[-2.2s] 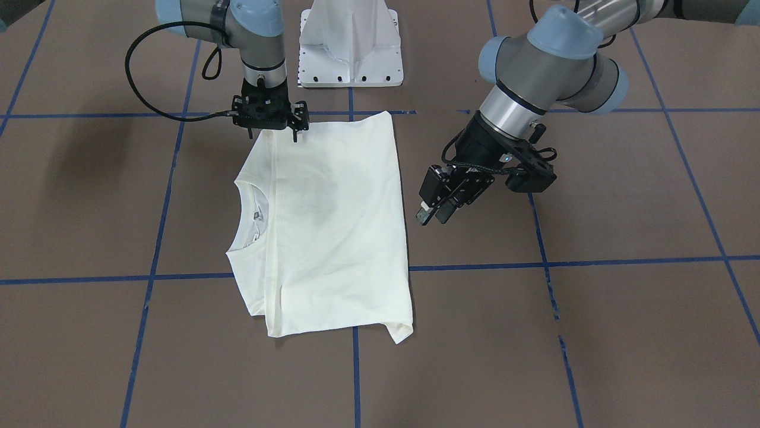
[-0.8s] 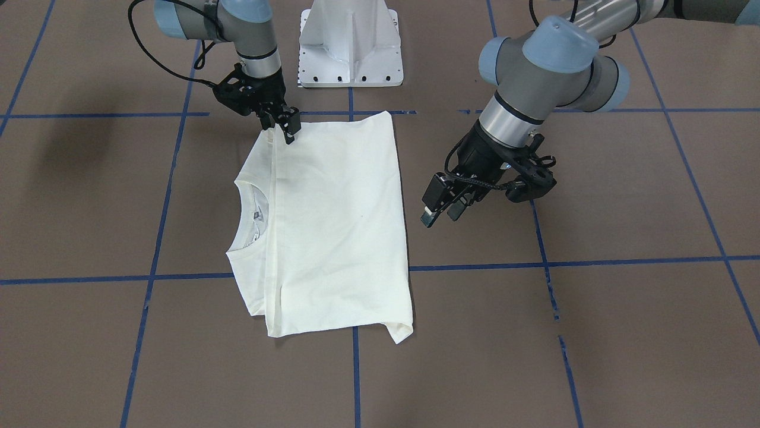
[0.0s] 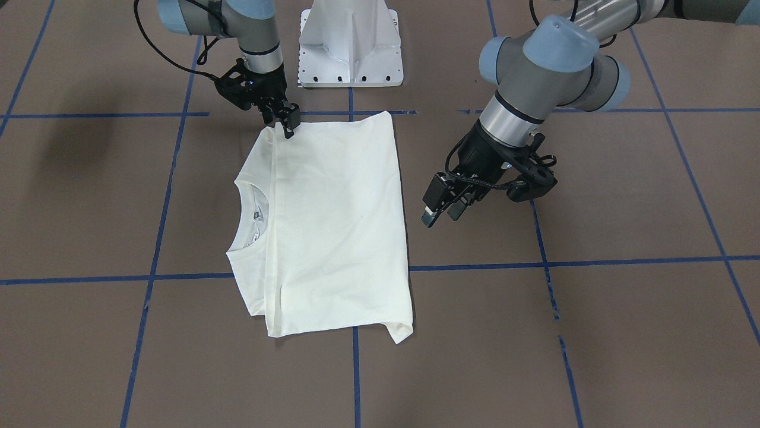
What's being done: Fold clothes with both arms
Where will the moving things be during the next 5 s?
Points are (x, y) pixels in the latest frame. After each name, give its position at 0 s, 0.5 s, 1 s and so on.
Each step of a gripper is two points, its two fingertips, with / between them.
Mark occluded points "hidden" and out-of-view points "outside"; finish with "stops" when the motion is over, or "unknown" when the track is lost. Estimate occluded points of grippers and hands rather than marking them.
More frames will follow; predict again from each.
white T-shirt: (325, 227) (325, 227) (325, 227) (325, 227) (325, 227) (325, 227) (325, 227) (325, 226) (324, 224) (321, 218) (317, 212)
robot's left gripper: (450, 218)/(426, 224) (450, 218)/(426, 224) (451, 218)/(427, 224) (452, 219)/(427, 225) (451, 218)/(427, 225) (451, 219)/(427, 225) (452, 219)/(428, 226) (451, 219)/(428, 226) (444, 193)/(423, 199) (412, 126)/(394, 131) (397, 108)/(383, 113)
robot's right gripper: (289, 137)/(270, 124) (280, 130)/(277, 129) (279, 127)/(279, 127) (277, 131)/(269, 126) (284, 135)/(261, 120) (285, 135)/(264, 121) (282, 134)/(269, 126) (275, 130)/(275, 130) (275, 120)/(275, 119) (274, 104)/(274, 104) (274, 104)/(274, 103)

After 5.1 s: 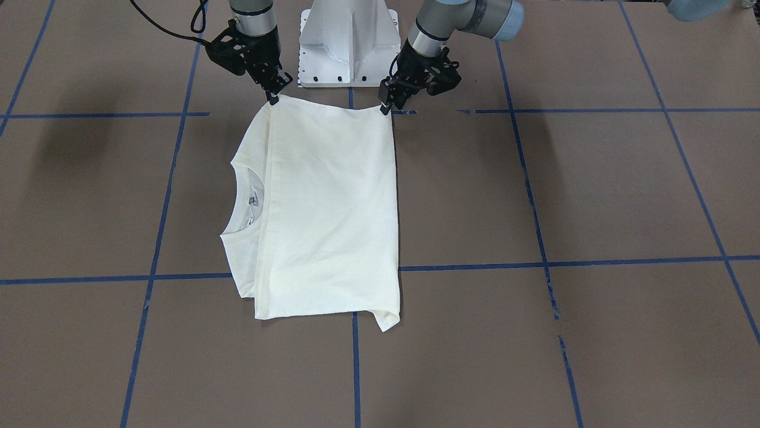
white T-shirt: (317, 212) (317, 212) (318, 210) (323, 195) (328, 179) (329, 190) (329, 204) (329, 215) (331, 222) (332, 229) (331, 230)
robot's left gripper: (397, 108)/(383, 113) (393, 113)/(384, 117) (391, 118)/(388, 119) (388, 111)/(388, 112) (388, 73)/(387, 74) (392, 77)/(391, 77) (392, 125)/(391, 125) (397, 181)/(396, 182) (400, 222)/(399, 222) (415, 238)/(409, 239) (425, 218)/(420, 219)
robot's right gripper: (274, 104)/(274, 103) (274, 104)/(273, 104) (274, 104)/(273, 104) (275, 102)/(275, 102) (282, 83)/(282, 83) (275, 88)/(274, 88) (265, 144)/(264, 144) (266, 202)/(265, 201) (270, 243)/(269, 243) (268, 255)/(268, 255) (267, 257)/(266, 257)

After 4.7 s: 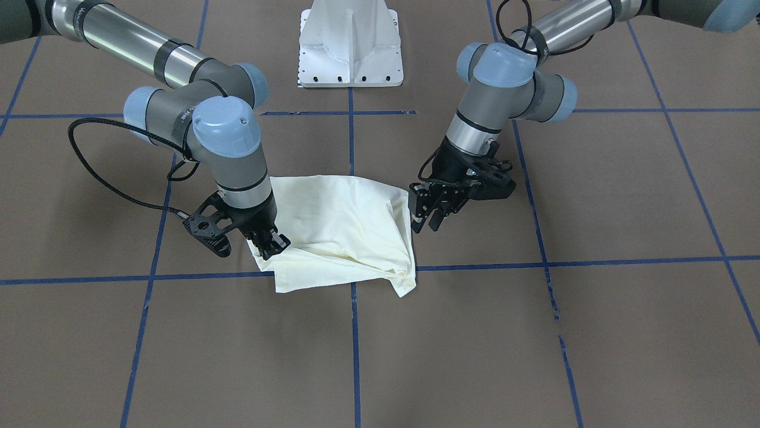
robot's left gripper: (427, 231)/(415, 232) (418, 217)/(418, 217) (395, 204)/(395, 204) (377, 178)/(377, 178) (375, 149)/(375, 149) (373, 163)/(373, 163) (372, 176)/(372, 176) (380, 180)/(380, 180) (390, 180)/(390, 180) (427, 174)/(427, 174) (536, 170)/(536, 170)
robot's right gripper: (267, 256)/(267, 255) (267, 257)/(267, 257) (268, 257)/(268, 256) (268, 256)/(268, 256) (268, 257)/(268, 256) (268, 257)/(267, 256) (268, 257)/(267, 256) (263, 257)/(241, 243) (212, 227)/(177, 209) (159, 204)/(120, 191) (58, 195)/(11, 191)

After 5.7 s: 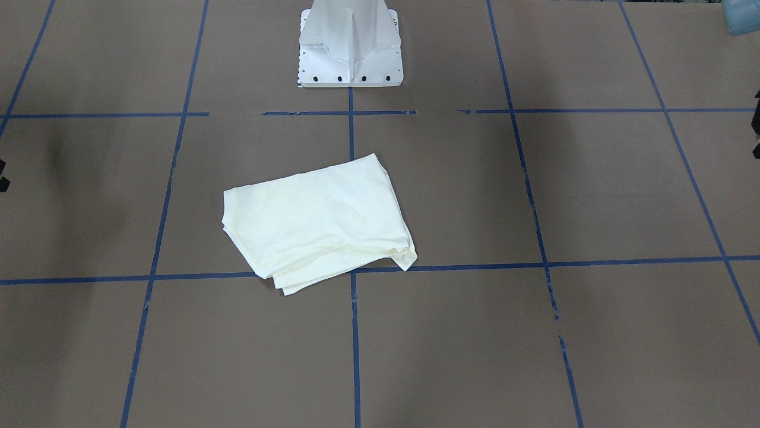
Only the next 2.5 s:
robot's left gripper: outside/(756, 158) outside/(753, 150) outside/(743, 146) outside/(744, 150) stops
robot's right gripper: (7, 187)/outside (6, 187)/outside (6, 186)/outside (14, 178)/outside outside outside

